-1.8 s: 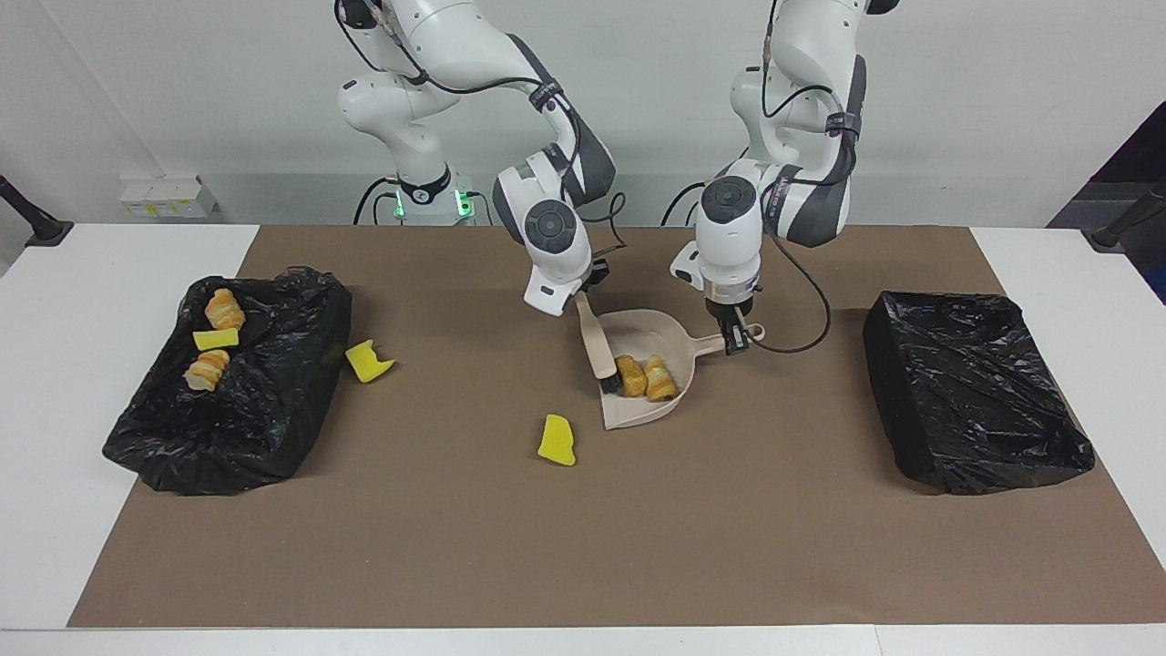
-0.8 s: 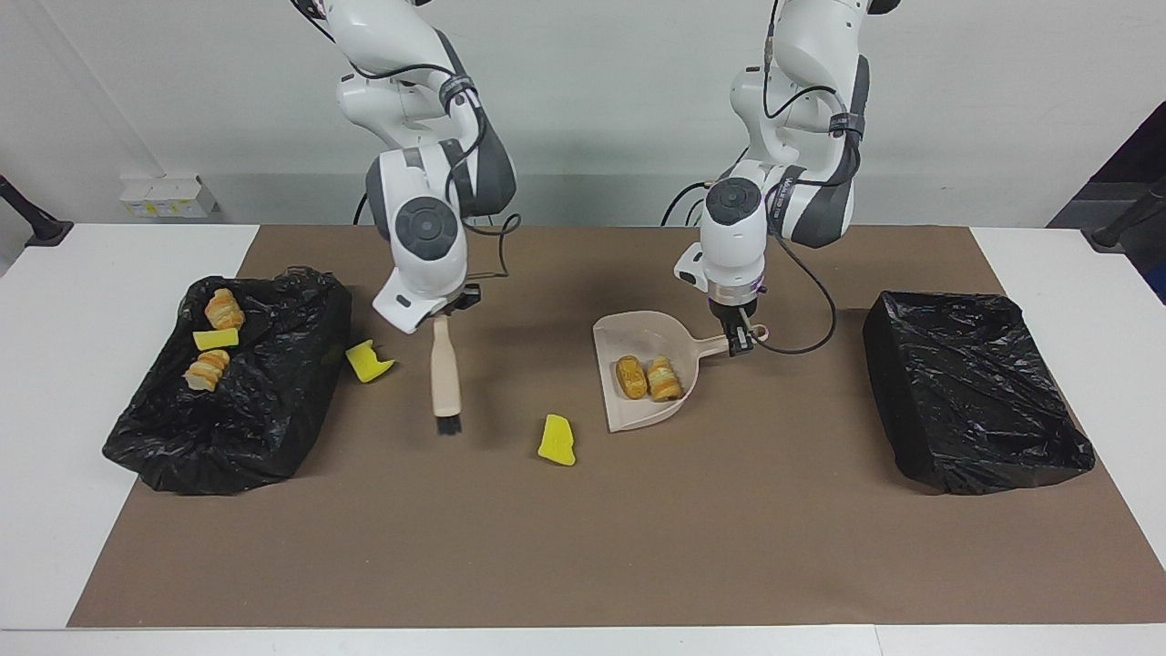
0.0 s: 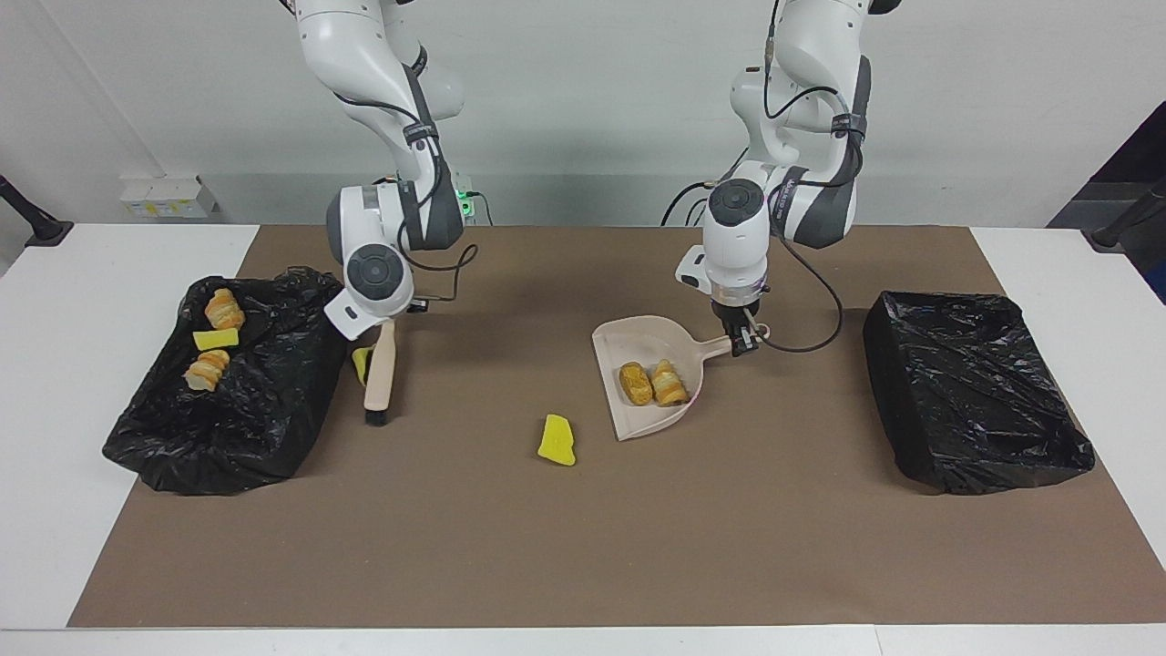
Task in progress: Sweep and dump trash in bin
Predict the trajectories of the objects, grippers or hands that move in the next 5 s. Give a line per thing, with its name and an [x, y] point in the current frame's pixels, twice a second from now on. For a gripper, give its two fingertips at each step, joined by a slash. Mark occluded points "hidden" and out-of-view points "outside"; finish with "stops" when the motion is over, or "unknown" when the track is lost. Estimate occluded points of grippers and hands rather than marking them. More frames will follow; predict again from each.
beige hand brush: [381, 366] [410, 368] [507, 362] [479, 377] [494, 391] [554, 374] [603, 354] [582, 359] [557, 371] [513, 419] [606, 377]
yellow and green sponge piece: [368, 363] [391, 368] [505, 367] [480, 384] [493, 400] [545, 386] [590, 371] [577, 375] [561, 385] [531, 417] [621, 370]
yellow sponge wedge: [556, 439] [556, 439] [556, 439] [556, 439] [556, 439] [556, 439] [556, 439] [556, 439] [556, 439] [557, 439] [637, 407]
robot's right gripper: [384, 307]/[398, 309] [457, 312]/[470, 312] [512, 303]/[525, 301] [464, 315]/[477, 314] [471, 339]/[485, 337] [543, 320]/[556, 316] [600, 293]/[612, 289] [578, 294]/[591, 289] [517, 324]/[530, 320] [490, 363]/[503, 360] [567, 329]/[578, 324]

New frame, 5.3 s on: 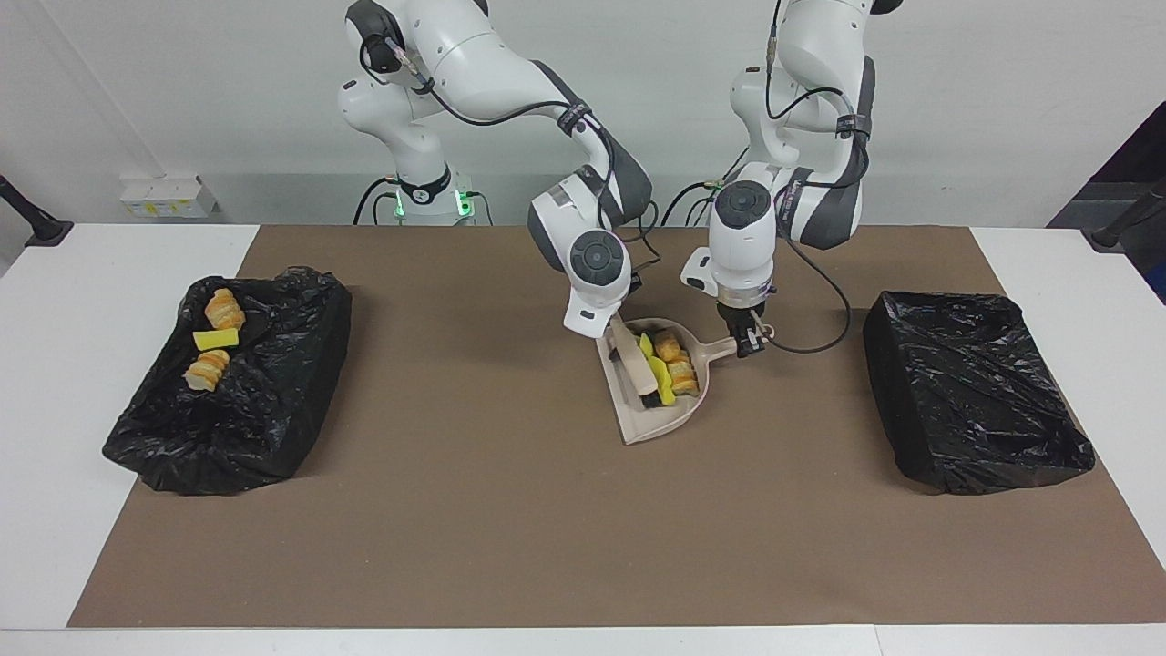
beige hand brush: [632, 359] [593, 359] [589, 352] [601, 335] [603, 310] [605, 293] [620, 282] [627, 280] [621, 293] [619, 304] [651, 308]
beige dustpan: [656, 374] [658, 375] [663, 375] [665, 375] [668, 374] [677, 375] [689, 374] [706, 370] stops
small brown bread roll: [667, 346] [654, 350] [650, 348] [657, 350] [661, 348] [671, 349] [685, 349] [704, 346] [710, 343] stops
striped croissant: [681, 375] [678, 375] [683, 377] [685, 377] [688, 376] [697, 377] [711, 377] [727, 375] stops
yellow and green sponge piece: [645, 352] [611, 348] [614, 345] [623, 343] [629, 344] [637, 344] [646, 343] [645, 346] [646, 347] [649, 346] [677, 348]
yellow sponge wedge: [659, 381] [645, 386] [649, 388] [650, 387] [652, 385] [662, 386] [675, 385] [692, 381] stops
robot's left gripper: [736, 343]/[743, 356] [737, 343]/[743, 356] [742, 344]/[749, 357] [743, 345]/[750, 358] [745, 345]/[751, 358] [755, 347]/[761, 360] [780, 348]/[786, 362] [804, 348]/[809, 363] [796, 346]/[801, 360] stops
robot's right gripper: [600, 306]/[611, 301] [567, 303]/[579, 299] [570, 295]/[583, 293] [580, 285]/[593, 283] [586, 250]/[600, 247] [581, 242]/[594, 240] [609, 231]/[621, 230] [610, 235]/[622, 235] [610, 237]/[622, 236] [610, 262]/[622, 262] [646, 261]/[658, 259]

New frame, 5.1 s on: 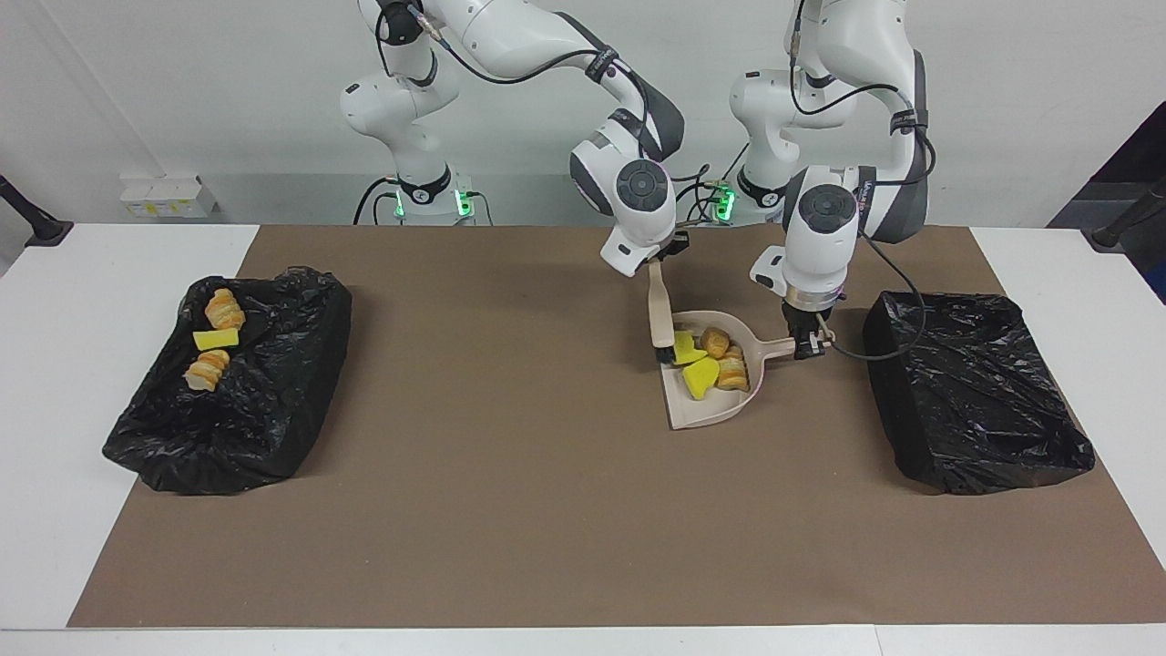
beige hand brush: [659, 308] [643, 310] [629, 294] [627, 279] [622, 274] stops
beige dustpan: [712, 364] [712, 364] [714, 364] [745, 371] [846, 363] [1053, 321] [1075, 344] [1083, 329] [1078, 294] [1015, 307] [888, 356]
small brown bread roll: [716, 343] [714, 343] [718, 343] [746, 346] [835, 334] [1021, 294] [987, 332] [948, 338] [958, 361] stops
striped croissant: [731, 370] [731, 370] [734, 372] [769, 373] [868, 362] [1071, 317] [1068, 338] [984, 355] stops
yellow and green sponge piece: [685, 348] [680, 344] [683, 346] [713, 348] [801, 341] [989, 306] [960, 356] [927, 366] stops
yellow sponge wedge: [700, 375] [698, 375] [701, 377] [733, 382] [832, 374] [1043, 334] [1047, 366] [997, 396] stops
robot's left gripper: [795, 344]/[800, 358] [795, 344]/[800, 358] [797, 345]/[802, 358] [872, 337]/[880, 351] [1027, 293]/[1044, 305] [1134, 254]/[1155, 264] [1157, 261]/outside [1162, 229]/outside outside [1043, 233]/[1065, 242] [868, 302]/[888, 309]
robot's right gripper: [647, 260]/[659, 258] [623, 263]/[635, 262] [612, 250]/[624, 249] [610, 233]/[621, 232] [597, 235]/[634, 234] [567, 245]/[617, 243] [467, 264]/[524, 258] [319, 283]/[384, 279] [278, 271]/[343, 271] stops

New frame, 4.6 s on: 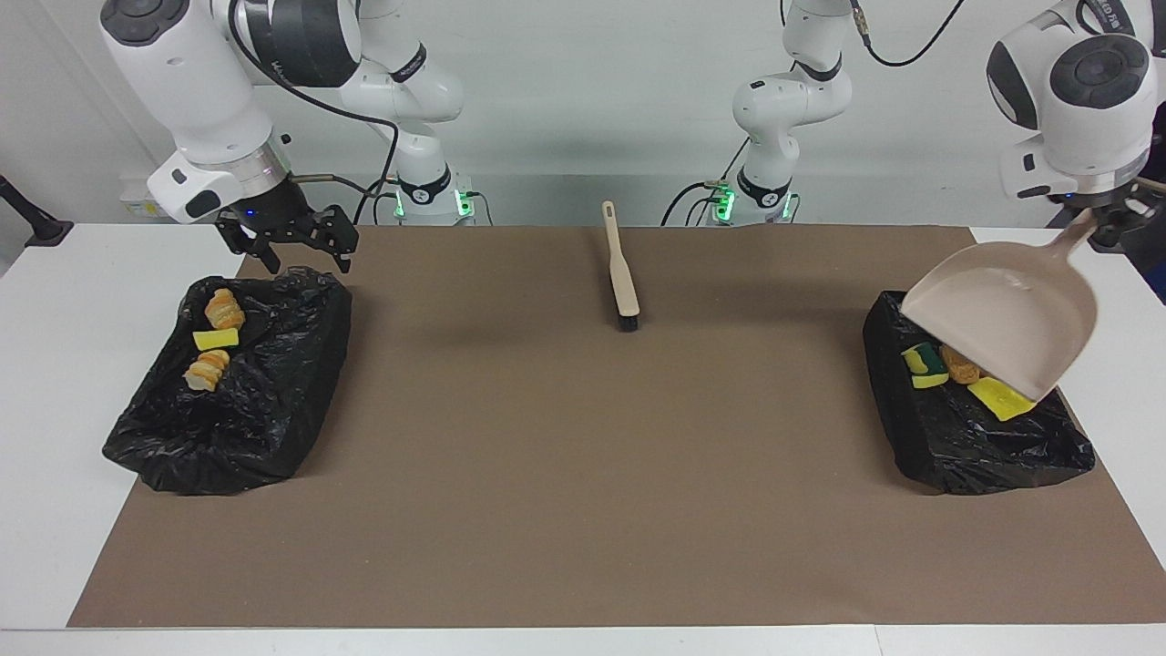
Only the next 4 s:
beige dustpan: [1008, 310] [869, 364] [731, 418] [664, 445] [660, 455] [645, 462] stops
robot's left gripper: [1022, 242]/[1043, 251] [844, 308]/[864, 315] [704, 338]/[723, 341] [645, 361]/[662, 361] [637, 370]/[654, 370] [622, 372]/[651, 372] [642, 367]/[694, 363] [778, 331]/[841, 329] [904, 269]/[977, 268]

